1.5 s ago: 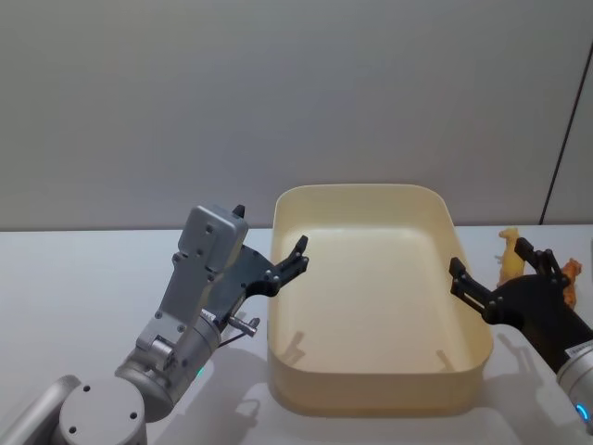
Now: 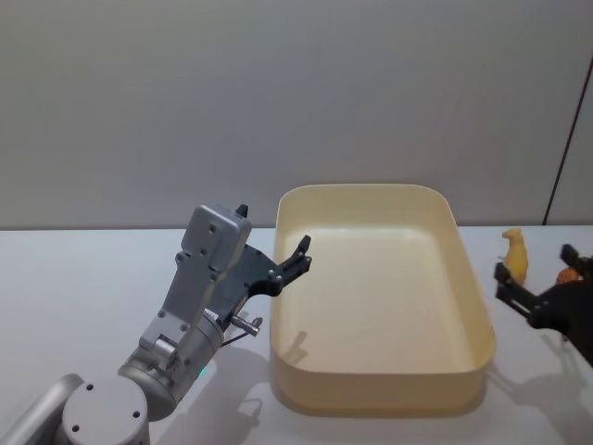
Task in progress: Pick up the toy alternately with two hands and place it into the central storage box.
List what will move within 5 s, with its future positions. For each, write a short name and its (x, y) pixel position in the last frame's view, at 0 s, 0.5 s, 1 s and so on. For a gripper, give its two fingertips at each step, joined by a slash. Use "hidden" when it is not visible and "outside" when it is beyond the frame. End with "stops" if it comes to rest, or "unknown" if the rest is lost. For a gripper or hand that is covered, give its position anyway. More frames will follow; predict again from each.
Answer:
orange toy tiger: (564, 290) (564, 290) (564, 290) (564, 290) (563, 289) (557, 284) (561, 261) (560, 230) (517, 222) (469, 245) (421, 268)
robot's right gripper: (498, 265)/(561, 246) (541, 276)/outside (548, 285)/outside (533, 284)/outside (532, 282)/(574, 277) (542, 280)/(560, 278) (544, 262)/(562, 259) (552, 228)/(571, 222) (496, 223)/(513, 214) (405, 230)/(429, 215) (391, 229)/(434, 201)

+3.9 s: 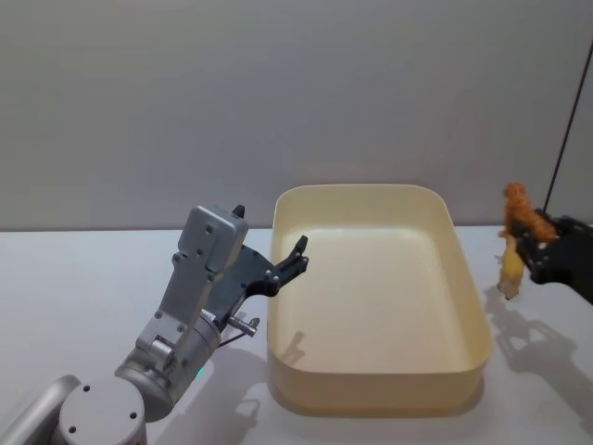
orange toy tiger: (526, 218) (478, 241) (430, 263) (421, 268) stops
tan toy cow: (511, 263) (511, 263) (511, 263) (511, 263) (511, 263) (511, 263) (507, 261) (500, 257) (493, 254) (493, 242) (484, 236)
robot's right gripper: (513, 221)/(531, 213) (419, 228)/(438, 216) (384, 233)/(422, 207) (439, 208)/(489, 182) (504, 227)/(559, 209) (509, 256)/(564, 241) (495, 259)/(548, 245) (477, 258)/(520, 245) (479, 254)/(500, 248) (484, 249)/(502, 243) (478, 224)/(497, 216)

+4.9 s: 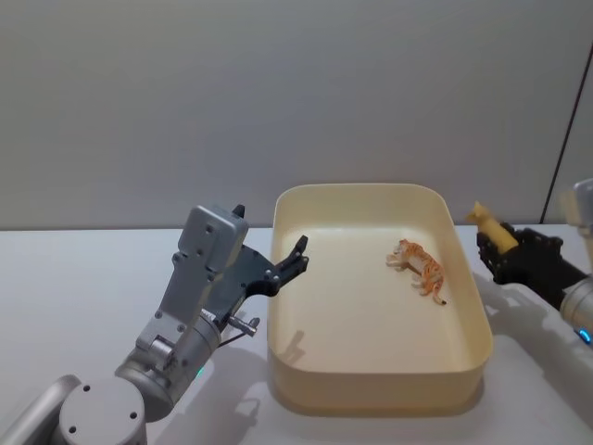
tan toy cow: (494, 232) (446, 251) (398, 270) (376, 276) (372, 275) stops
robot's left gripper: (238, 211)/(297, 240) (238, 211)/(297, 240) (238, 211)/(297, 240) (238, 211)/(297, 240) (238, 211)/(297, 240) (229, 212)/(289, 239) (183, 221)/(243, 243) (167, 240)/(221, 260) (157, 250)/(206, 268) (161, 258)/(204, 276) (173, 260)/(211, 279)
robot's right gripper: (480, 232)/(499, 224) (461, 193)/(479, 183) (403, 207)/(418, 196) (353, 223)/(384, 198) (390, 208)/(432, 179) (455, 188)/(504, 163) (477, 182)/(529, 158) (484, 180)/(537, 156) stops

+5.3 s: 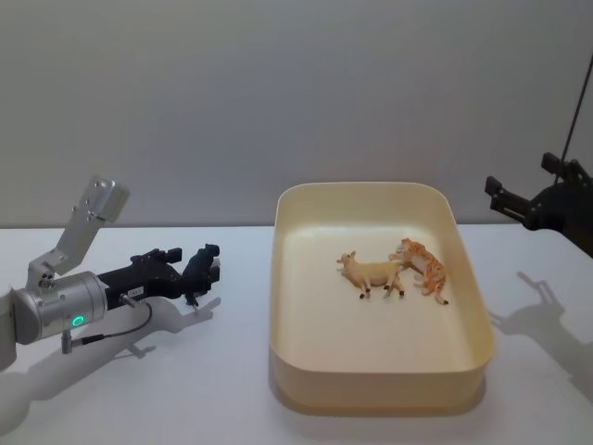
black toy animal: (198, 272) (198, 272) (198, 272) (198, 271) (196, 268) (194, 266) (190, 258) (184, 242) (203, 227) (238, 213) (272, 205)
robot's left gripper: (177, 257)/(213, 275) (179, 253)/(214, 271) (180, 253)/(214, 270) (180, 255)/(215, 273) (175, 269)/(210, 285) (176, 273)/(200, 284) (181, 278)/(189, 282) (178, 261)/(186, 264) (190, 243)/(197, 248) (229, 229)/(235, 237) (269, 206)/(273, 216)

